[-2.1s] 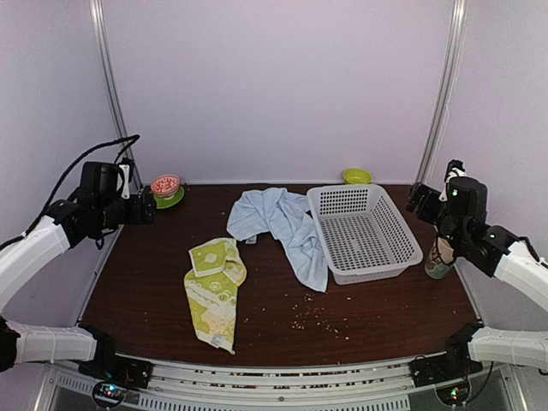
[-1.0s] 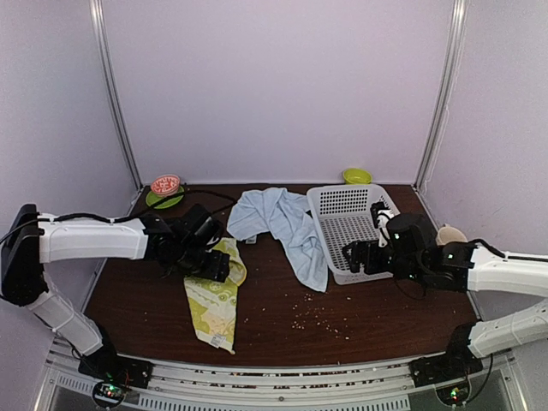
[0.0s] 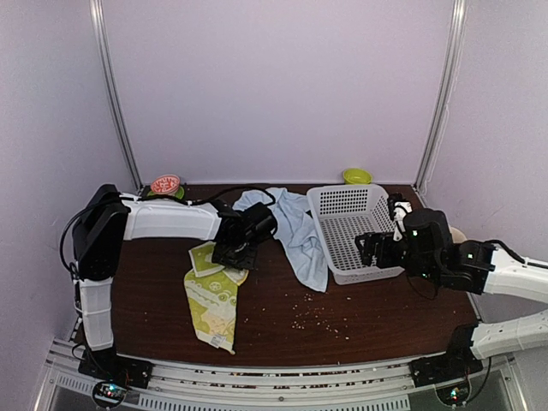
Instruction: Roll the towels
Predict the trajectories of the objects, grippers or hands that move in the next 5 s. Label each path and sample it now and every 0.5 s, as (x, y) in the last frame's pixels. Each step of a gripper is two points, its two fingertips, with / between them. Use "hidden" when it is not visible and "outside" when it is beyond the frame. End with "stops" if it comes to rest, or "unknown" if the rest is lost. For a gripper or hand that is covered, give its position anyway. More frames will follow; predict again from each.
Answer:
green patterned towel: (214, 289) (214, 289) (214, 289) (214, 289) (214, 289) (214, 289) (214, 289) (221, 272) (254, 187) (235, 290) (223, 290)
white plastic basket: (362, 233) (362, 233) (362, 233) (358, 223) (356, 212) stops
left gripper: (235, 267)/(253, 263) (211, 260)/(227, 257) (194, 269)/(209, 264) (195, 273)/(213, 270) (195, 273)/(212, 270) (208, 281)/(225, 277) (239, 268)/(250, 266) (241, 253)/(246, 251) (237, 170)/(238, 167) (200, 274)/(202, 269) (190, 277)/(195, 267)
right gripper: (363, 260)/(355, 239) (343, 276)/(335, 261) (352, 305)/(343, 292) (360, 276)/(355, 267) (364, 257)/(360, 249) (348, 280)/(338, 268) (346, 289)/(338, 277) (350, 283)/(341, 270) (350, 271)/(341, 256) (335, 282)/(325, 269) (292, 297)/(284, 284)

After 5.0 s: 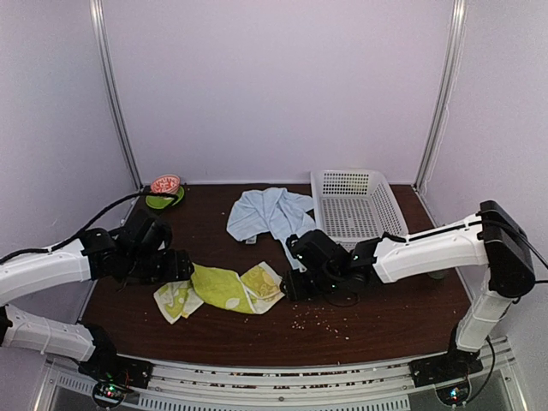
green patterned towel: (222, 290) (222, 290) (222, 290) (222, 291) (222, 291) (222, 291) (230, 283) (239, 275) (302, 255) (282, 153) (296, 230)
left gripper: (189, 277)/(194, 266) (187, 280)/(192, 268) (185, 285)/(191, 272) (186, 286)/(192, 273) (186, 286)/(192, 273) (187, 287)/(193, 274) (183, 276)/(188, 264) (178, 265)/(183, 254) (180, 259)/(184, 247) (171, 245)/(176, 233) (168, 253)/(173, 241)
right gripper: (288, 298)/(280, 285) (276, 292)/(269, 280) (281, 290)/(275, 281) (279, 290)/(274, 283) (279, 289)/(275, 283) (277, 289)/(274, 285) (282, 262)/(280, 258) (286, 233)/(285, 229) (339, 210)/(339, 207) (375, 91)/(376, 87) (358, 168)/(358, 165)

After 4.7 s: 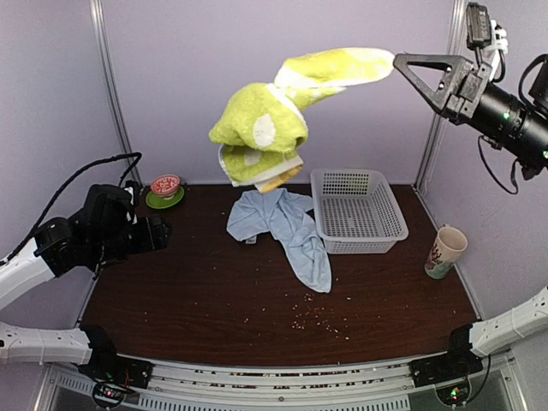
green patterned towel: (279, 113) (305, 292) (310, 299) (349, 160) (336, 253) (279, 245) (305, 273) (317, 289) stops
left gripper: (167, 241)/(172, 228) (168, 259)/(173, 248) (208, 291)/(216, 278) (204, 253)/(211, 244) (217, 269)/(223, 261) (179, 242)/(186, 233) (210, 281)/(219, 271) (251, 314)/(266, 305) (274, 333)/(293, 330) (274, 342)/(291, 343) (276, 341)/(286, 341)
right gripper: (394, 63)/(395, 58) (339, 224)/(339, 221) (342, 222)/(342, 218) (432, 63)/(434, 58) (363, 167)/(364, 164) (301, 109)/(302, 105) (341, 171)/(341, 167) (361, 207)/(361, 203) (360, 210)/(360, 207) stops

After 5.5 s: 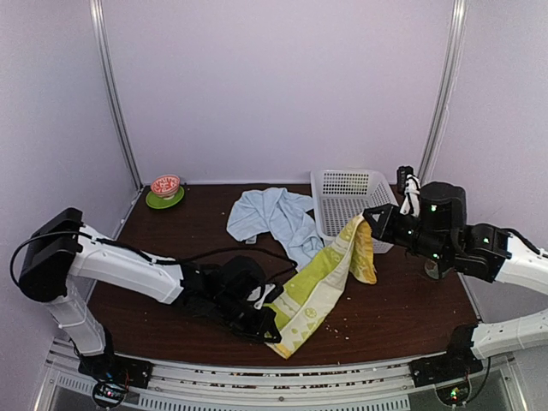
green patterned towel: (317, 289) (295, 261) (273, 232) (270, 262) (273, 304) (272, 309) (269, 301) (273, 294) (278, 286) (278, 289) (273, 296)
left gripper: (277, 341)/(281, 339) (212, 270)/(214, 267) (148, 198)/(148, 195) (150, 225)/(150, 221) (168, 263)/(168, 260) (177, 270)/(177, 266) (182, 266)/(182, 262) (184, 263)/(185, 260) (188, 262)/(189, 259) (183, 263)/(184, 260) (168, 269)/(168, 266)
right gripper: (363, 214)/(363, 211) (383, 207)/(383, 204) (402, 200)/(402, 197) (392, 226)/(392, 223) (378, 261)/(378, 257) (371, 271)/(371, 268) (365, 274)/(365, 271) (363, 261)/(362, 257) (360, 244)/(359, 240) (370, 247)/(369, 243) (395, 256)/(394, 252)

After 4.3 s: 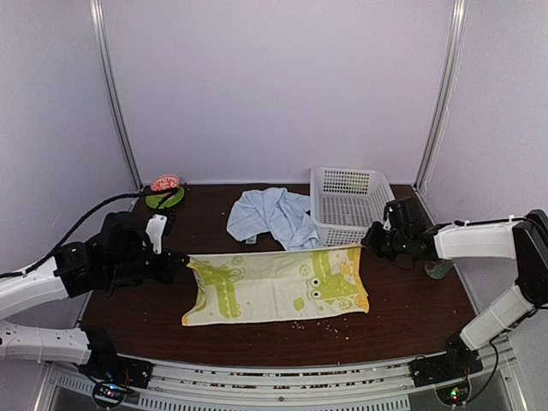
green patterned towel: (279, 286) (275, 294) (271, 302) (279, 305) (284, 303) (284, 299) (289, 301) (297, 306) stops
left gripper: (188, 261)/(189, 258) (173, 267)/(173, 264) (159, 273)/(159, 269) (180, 265)/(180, 261) (196, 257)/(196, 253) (193, 259)/(193, 255) (195, 265)/(197, 260) (201, 274)/(207, 265) (244, 271)/(252, 262) (246, 276)/(255, 270) (247, 276)/(253, 272)
right gripper: (361, 244)/(360, 241) (386, 253)/(386, 249) (409, 261)/(409, 258) (392, 264)/(392, 261) (378, 264)/(378, 261) (377, 261)/(377, 257) (378, 260)/(378, 257) (378, 262)/(378, 259) (375, 261)/(375, 258) stops

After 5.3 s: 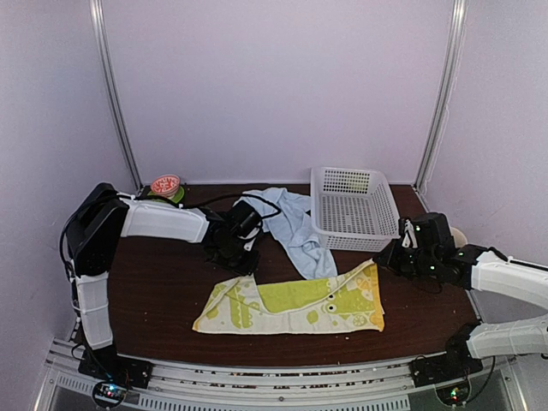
green patterned towel: (297, 306) (292, 305) (285, 306) (276, 307) (275, 310) (276, 313) (275, 314) stops
left gripper: (248, 276)/(253, 273) (229, 271)/(231, 268) (210, 270)/(212, 266) (193, 269)/(192, 266) (190, 279)/(189, 275) (190, 290)/(189, 287) (187, 293)/(186, 290) (184, 289)/(183, 285) (182, 295)/(185, 287) (180, 300)/(188, 286) (196, 315)/(207, 303)
right gripper: (372, 260)/(372, 257) (372, 260)/(372, 257) (374, 262)/(374, 259) (376, 265)/(376, 261) (373, 277)/(373, 274) (370, 290)/(369, 287) (368, 297)/(368, 294) (369, 301)/(368, 297) (370, 315)/(369, 310) (369, 307)/(364, 300) (355, 312)/(347, 304)

